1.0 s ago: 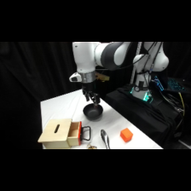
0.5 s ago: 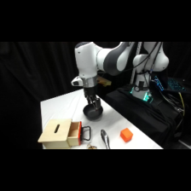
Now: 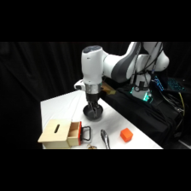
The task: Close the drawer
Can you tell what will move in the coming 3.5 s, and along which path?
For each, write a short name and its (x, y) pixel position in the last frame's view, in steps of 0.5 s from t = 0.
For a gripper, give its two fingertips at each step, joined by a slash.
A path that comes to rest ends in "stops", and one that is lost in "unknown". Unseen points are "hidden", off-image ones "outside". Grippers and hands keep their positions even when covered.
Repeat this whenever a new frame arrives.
wooden drawer with red front and black handle: (75, 133) (75, 133) (75, 133) (75, 133) (75, 133) (73, 134) (68, 134) (63, 134)
gripper: (90, 107)/(96, 117) (92, 113)/(96, 124) (91, 120)/(94, 132) (89, 122)/(91, 134) (85, 123)/(86, 135) (81, 125)/(81, 137) (76, 124)/(75, 137) (71, 125)/(68, 137)

